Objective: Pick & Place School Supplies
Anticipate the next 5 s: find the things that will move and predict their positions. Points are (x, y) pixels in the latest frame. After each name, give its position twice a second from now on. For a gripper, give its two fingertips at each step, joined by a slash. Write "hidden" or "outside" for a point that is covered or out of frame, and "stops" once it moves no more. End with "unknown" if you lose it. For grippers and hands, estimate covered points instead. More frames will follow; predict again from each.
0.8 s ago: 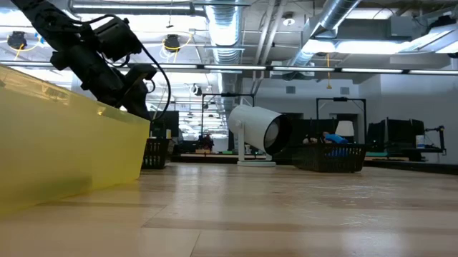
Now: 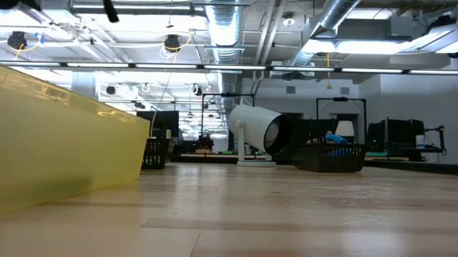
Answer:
robot's left gripper: outside outside outside outside (119, 24)/(112, 13) (135, 72)/(131, 64) (135, 74)/(132, 65) (126, 42)/(121, 32) outside outside outside
robot's right gripper: outside outside outside outside (382, 13)/(376, 24) (358, 69)/(354, 77) stops

